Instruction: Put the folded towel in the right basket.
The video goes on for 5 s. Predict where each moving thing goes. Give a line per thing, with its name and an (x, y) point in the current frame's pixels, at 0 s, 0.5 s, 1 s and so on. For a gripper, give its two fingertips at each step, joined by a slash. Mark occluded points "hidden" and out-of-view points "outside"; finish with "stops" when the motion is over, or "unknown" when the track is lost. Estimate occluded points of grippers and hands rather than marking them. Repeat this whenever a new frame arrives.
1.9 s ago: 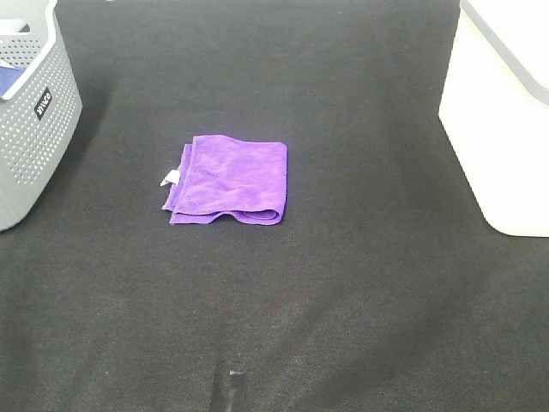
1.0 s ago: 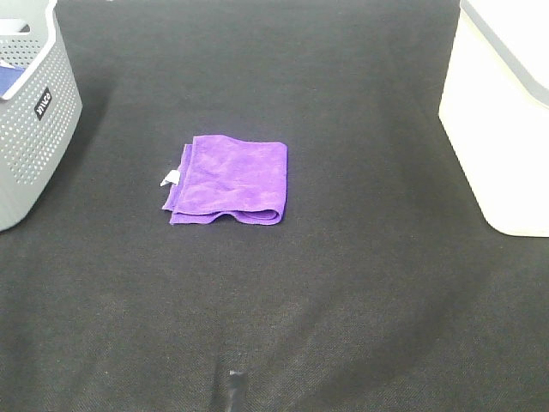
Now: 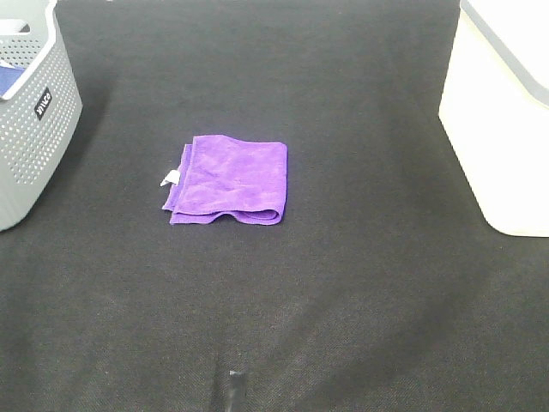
black robot gripper: outside outside outside outside outside outside (221, 91)/(287, 124) (230, 110)/(289, 144) (238, 129)/(291, 164) (243, 148)/(285, 179) (231, 169)/(249, 179)

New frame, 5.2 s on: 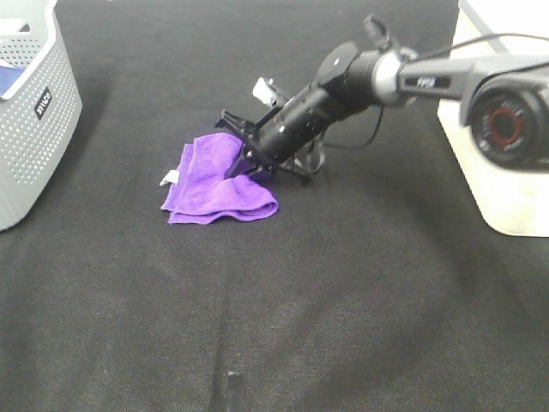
folded purple towel: (221, 180) (335, 18) (535, 11) (540, 53) hidden hidden hidden hidden hidden hidden hidden

